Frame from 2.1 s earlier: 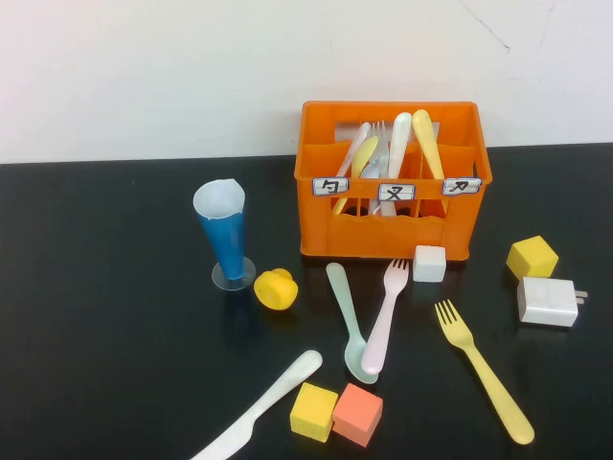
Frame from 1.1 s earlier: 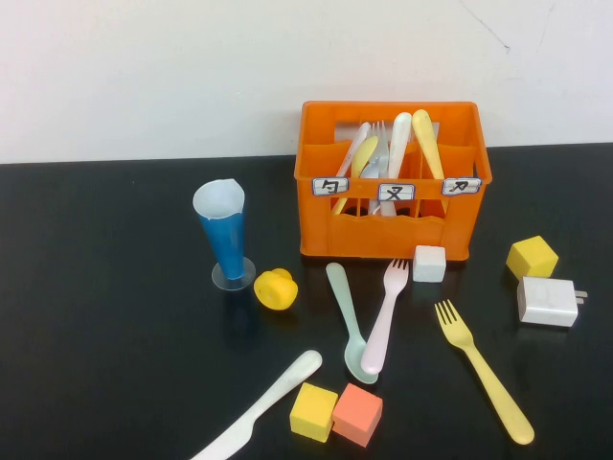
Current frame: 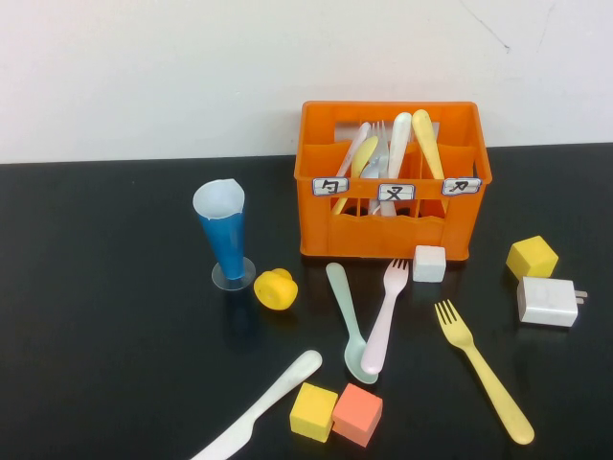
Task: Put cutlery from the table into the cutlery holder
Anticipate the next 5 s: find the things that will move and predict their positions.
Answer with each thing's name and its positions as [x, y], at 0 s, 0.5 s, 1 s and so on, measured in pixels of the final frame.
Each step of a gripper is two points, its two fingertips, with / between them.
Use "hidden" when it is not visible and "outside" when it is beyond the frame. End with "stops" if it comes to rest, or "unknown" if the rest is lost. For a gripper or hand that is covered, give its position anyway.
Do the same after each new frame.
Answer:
robot's left gripper: outside outside outside outside outside [171, 259]/[171, 259] [2, 101]/[2, 101] [0, 106]/[0, 106] [93, 291]/[93, 291] [158, 335]/[172, 343] [208, 350]/[225, 367]

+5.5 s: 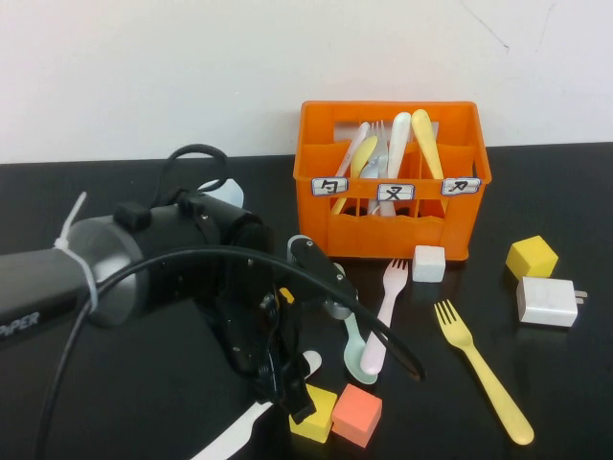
white plastic knife: [252, 413] [250, 411] [247, 408] [235, 401] [250, 323] [309, 149] [407, 86] [455, 90] [440, 157] stops
robot's left gripper: [281, 383]/[296, 403] [285, 372]/[302, 393] [292, 377]/[307, 394] [288, 373]/[298, 384] [284, 285]/[298, 297] [311, 107]/[329, 114] [391, 54]/[409, 59] [456, 54]/[472, 58] [443, 97]/[477, 106] [451, 61]/[452, 62] [305, 154]/[305, 154]

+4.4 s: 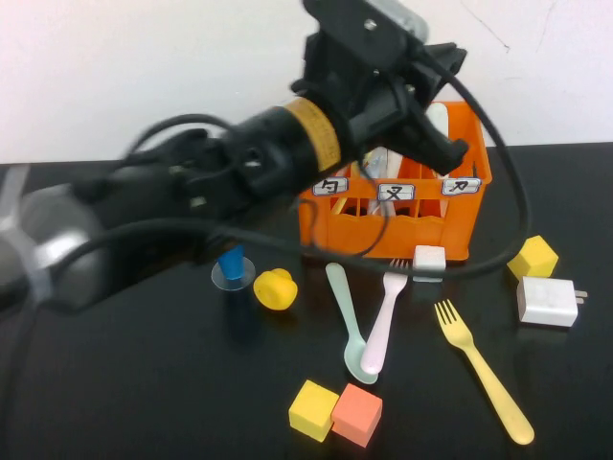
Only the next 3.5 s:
robot's left gripper: [460, 60]/[461, 61] [357, 125]/[358, 125] [167, 265]/[167, 265] [23, 325]/[24, 325] outside outside stops

